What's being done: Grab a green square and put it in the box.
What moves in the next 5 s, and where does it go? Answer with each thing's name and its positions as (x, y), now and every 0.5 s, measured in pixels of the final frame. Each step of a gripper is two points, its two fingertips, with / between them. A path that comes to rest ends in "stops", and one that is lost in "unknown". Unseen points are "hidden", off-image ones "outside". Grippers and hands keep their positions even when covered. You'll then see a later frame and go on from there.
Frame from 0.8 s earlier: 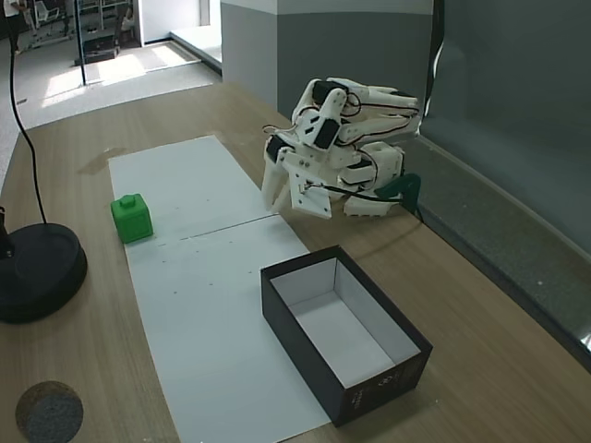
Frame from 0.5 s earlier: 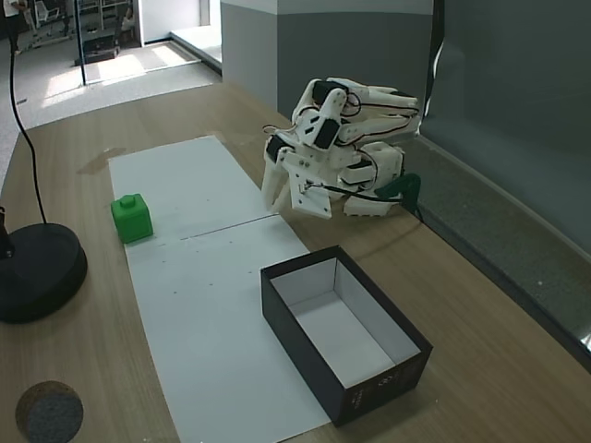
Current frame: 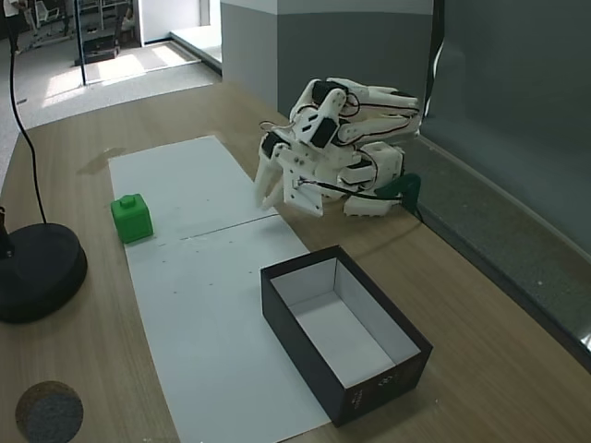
green cube block: (131, 219) (131, 219) (131, 219) (131, 219) (135, 220) (200, 210) (295, 221) (344, 265) (346, 299) (349, 332) (351, 353)
gripper: (265, 211)/(265, 211) (208, 125)/(184, 92) (172, 172)/(126, 169) (151, 202)/(106, 206) (153, 222)/(121, 226) (156, 227)/(127, 233) (347, 212)/(353, 222) (353, 262)/(358, 280) (353, 260)/(361, 288) (249, 86)/(244, 82) (244, 87)/(244, 87)

